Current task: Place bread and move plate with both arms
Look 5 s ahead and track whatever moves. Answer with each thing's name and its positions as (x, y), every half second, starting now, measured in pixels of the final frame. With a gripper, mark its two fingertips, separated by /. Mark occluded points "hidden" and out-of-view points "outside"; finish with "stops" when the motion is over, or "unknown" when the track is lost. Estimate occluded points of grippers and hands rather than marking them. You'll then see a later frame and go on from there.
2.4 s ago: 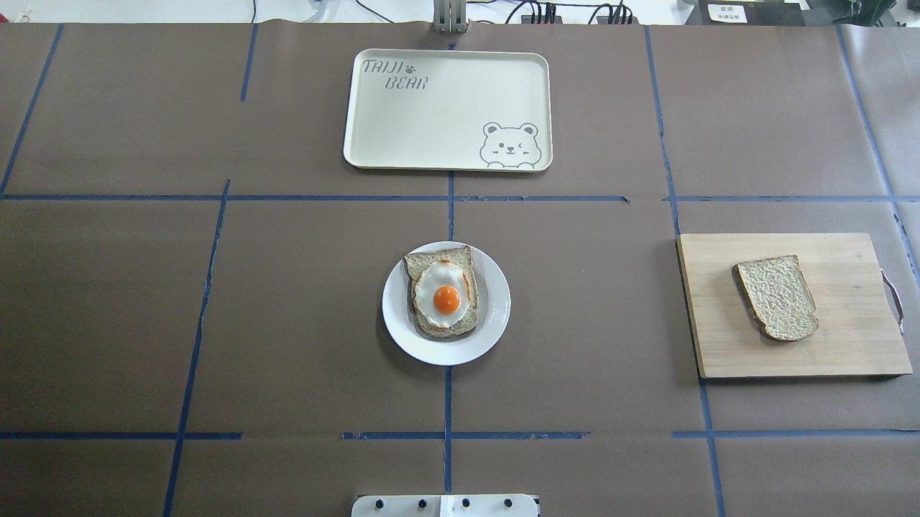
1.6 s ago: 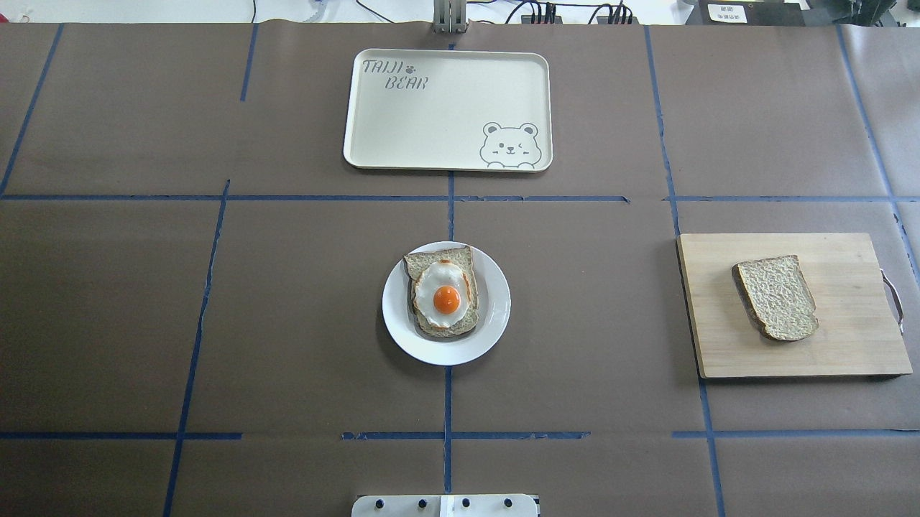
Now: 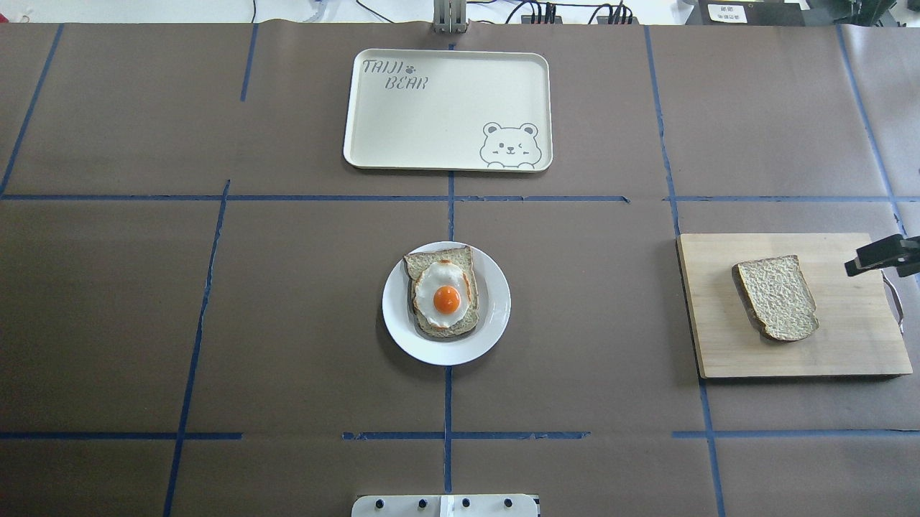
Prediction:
plain bread slice: (776, 297) (776, 297) (774, 297) (761, 296) (717, 286) (673, 276) (625, 268) (510, 276) (437, 282) (434, 284) (441, 287)
robot's right gripper: (853, 269)/(900, 270) (795, 279)/(839, 283) (782, 281)/(819, 284) (787, 281)/(802, 282) (796, 282)/(797, 283) (768, 269)/(769, 269) (648, 245)/(648, 245) (502, 258)/(502, 258) (458, 260)/(459, 260) (463, 262)/(464, 262) (471, 266)/(472, 266)

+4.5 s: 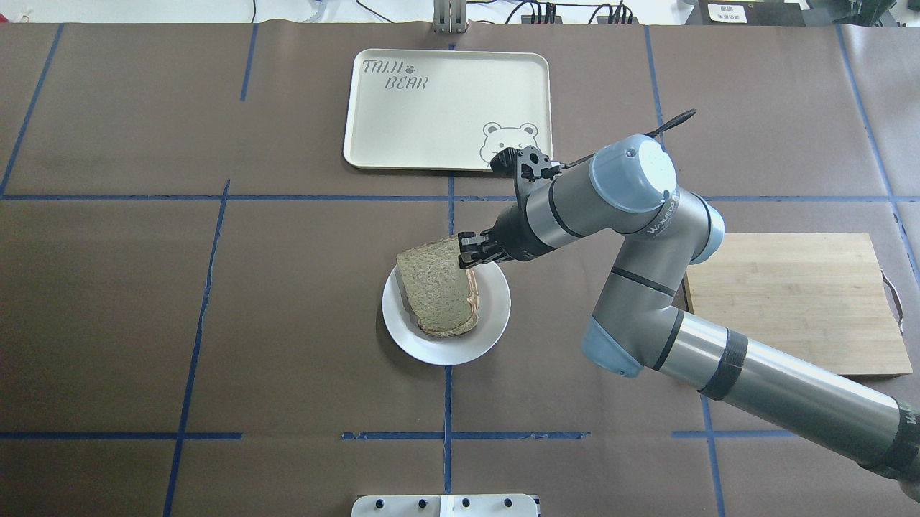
robot's left gripper: outside outside outside outside (132, 217)/(177, 199) (257, 247)/(303, 223) (338, 288)/(374, 261) (377, 301)/(406, 277) (389, 308)/(415, 285) (391, 314)/(417, 292) (397, 314)/(420, 295)
robot's right gripper: (463, 263)/(464, 263) (471, 266)/(472, 266) (469, 267)/(477, 267) (496, 253)/(538, 255) (590, 226)/(643, 235) (684, 218)/(738, 225) (715, 216)/(769, 223) stops

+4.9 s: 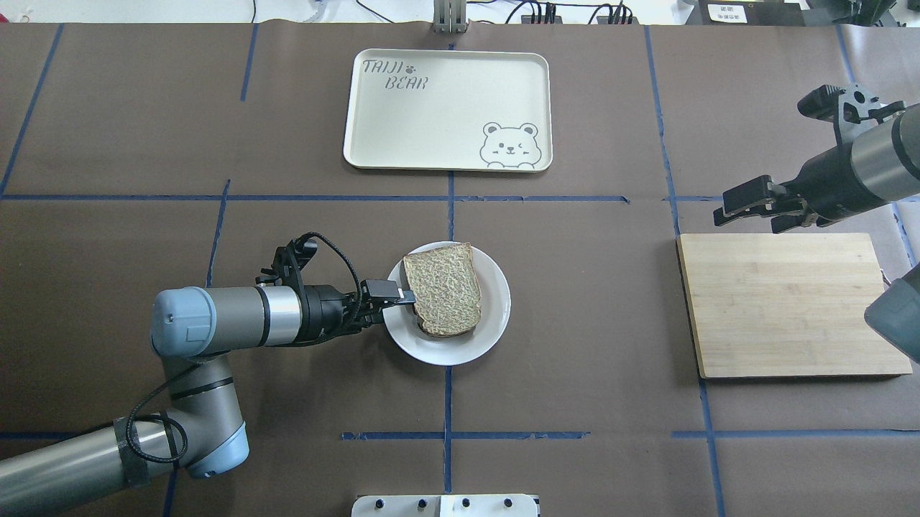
plain bread slice: (443, 289) (441, 289) (442, 289) (444, 289) (447, 287) (451, 280) (454, 249) (449, 162) (445, 105) (441, 94) (438, 93)
white round plate: (446, 303) (446, 303) (446, 303) (447, 303) (449, 302) (452, 295) (454, 266) (453, 179) (448, 120) (445, 108) (442, 108)
bread slice with fried egg: (443, 292) (443, 292) (443, 292) (444, 292) (446, 291) (449, 284) (451, 255) (447, 170) (442, 114) (438, 102) (436, 102)
robot's left gripper: (396, 314)/(420, 295) (400, 316)/(419, 301) (401, 316)/(418, 302) (404, 317)/(417, 306) (411, 313)/(414, 311) (415, 311)/(416, 310) (417, 286)/(418, 284) (418, 195)/(419, 194) (421, 135)/(422, 133) stops
robot's right gripper: (717, 220)/(770, 227) (717, 220)/(771, 227) (718, 221)/(772, 228) (721, 223)/(775, 230) (722, 224)/(775, 231) (721, 224)/(774, 231) (722, 224)/(776, 231) (737, 235)/(789, 241) (761, 257)/(811, 262) stops

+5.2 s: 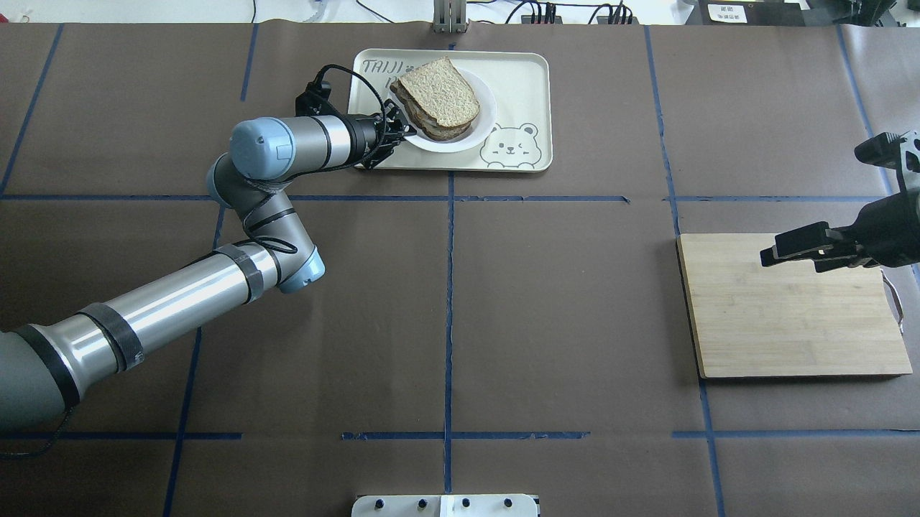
robot's left gripper: (418, 134)/(420, 131) (413, 142)/(425, 121) (394, 150)/(407, 124) (337, 154)/(358, 131) (169, 109)/(216, 101) outside/(35, 115) outside outside outside outside outside
robot's right gripper: (763, 259)/(814, 265) (762, 259)/(812, 264) (761, 259)/(812, 264) (772, 253)/(823, 260) (820, 237)/(872, 246) (898, 241)/outside outside outside outside outside outside

